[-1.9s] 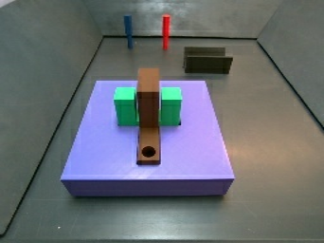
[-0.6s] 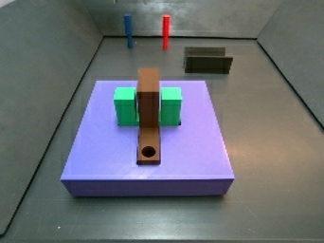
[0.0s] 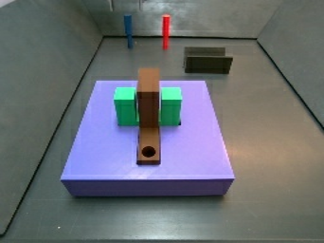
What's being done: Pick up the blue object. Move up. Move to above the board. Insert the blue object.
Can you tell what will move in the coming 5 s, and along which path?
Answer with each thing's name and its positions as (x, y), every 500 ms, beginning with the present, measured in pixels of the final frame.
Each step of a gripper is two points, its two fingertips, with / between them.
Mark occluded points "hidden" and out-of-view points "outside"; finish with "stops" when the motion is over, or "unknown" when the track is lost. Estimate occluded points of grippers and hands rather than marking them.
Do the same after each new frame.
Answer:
blue hexagonal peg: (129, 31) (129, 31) (129, 31) (127, 31) (127, 30) (128, 31) (126, 23) hidden hidden hidden hidden
gripper: (140, 10)/(113, 10) (140, 17)/(113, 17) (140, 23)/(114, 23) (133, 24)/(121, 24) (133, 23)/(121, 23) (133, 24)/(121, 24) (133, 22)/(121, 22) outside outside outside outside

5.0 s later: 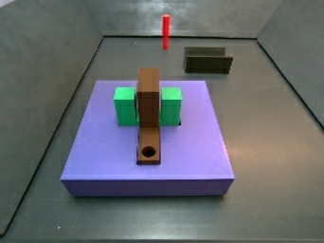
blue hexagonal peg: hidden hidden (161, 13) (163, 61) (155, 94) (150, 107) (147, 118) (146, 120) (148, 119) (148, 120) (148, 127)
gripper: outside outside outside (181, 54)/(145, 55) (171, 86)/(138, 86) (166, 100)/(133, 101) (161, 111)/(129, 111) (160, 113)/(129, 113) (162, 111)/(131, 111) (162, 111)/(131, 111) (163, 120)/(134, 120)

